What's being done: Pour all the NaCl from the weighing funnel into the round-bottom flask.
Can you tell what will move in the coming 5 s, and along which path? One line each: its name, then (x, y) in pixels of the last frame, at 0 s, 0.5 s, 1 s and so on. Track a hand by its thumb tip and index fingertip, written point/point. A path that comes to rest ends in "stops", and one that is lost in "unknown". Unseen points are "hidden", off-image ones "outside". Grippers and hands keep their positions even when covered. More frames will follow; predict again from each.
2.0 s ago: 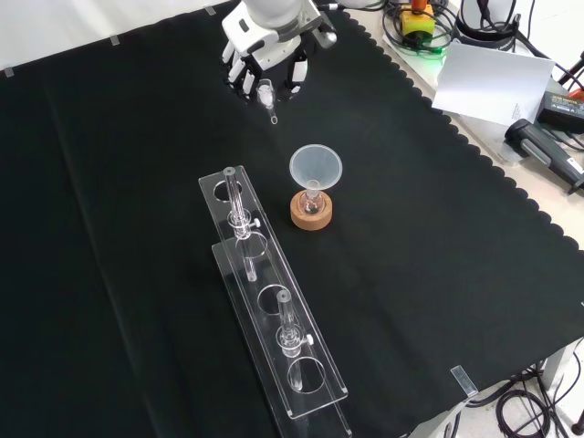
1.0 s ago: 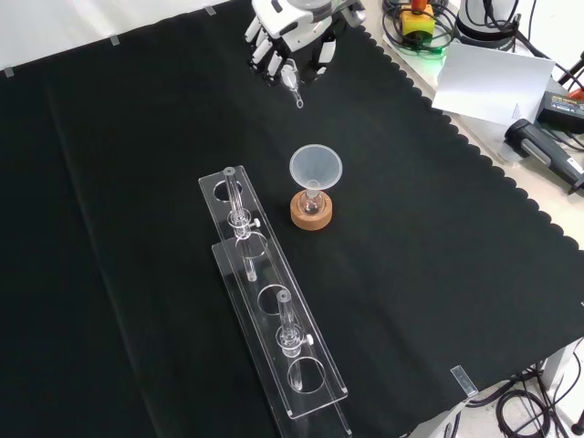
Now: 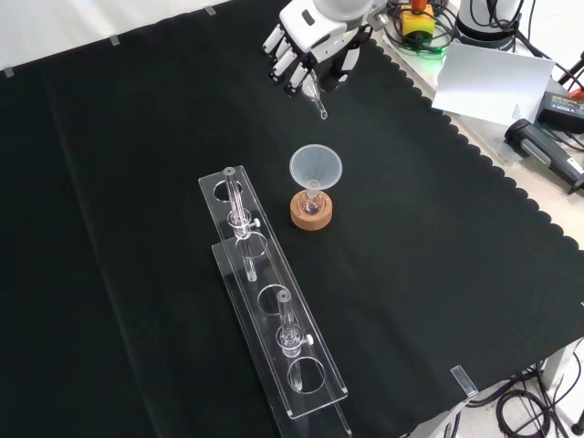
glass weighing funnel: (312, 91) (312, 101) (310, 107) (309, 109) (310, 116) (304, 117) (309, 124) (307, 127) (309, 125) stops
five-fingered robot hand: (326, 89)/(289, 94) (325, 97)/(289, 105) (324, 102)/(288, 112) (323, 104)/(288, 114) (324, 110)/(288, 121) (319, 110)/(282, 122) (324, 116)/(287, 129) (321, 119)/(285, 132) (322, 117)/(287, 131) stops

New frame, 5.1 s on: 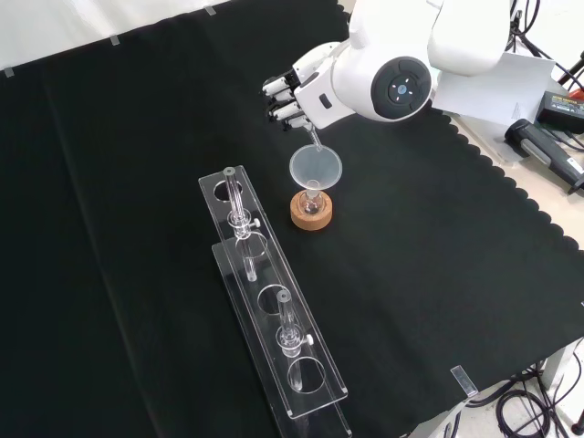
glass weighing funnel: (307, 122) (309, 124) (309, 124) (306, 122) (307, 124) (310, 125) (312, 126) (313, 127) (314, 130) (315, 131) (314, 124)
five-fingered robot hand: (319, 114)/(285, 129) (321, 116)/(287, 131) (321, 115)/(287, 131) (318, 114)/(286, 130) (320, 116)/(287, 132) (322, 117)/(290, 132) (323, 118)/(292, 132) (324, 119)/(293, 132) (325, 122)/(295, 135) (326, 123)/(297, 136) (325, 116)/(293, 130)

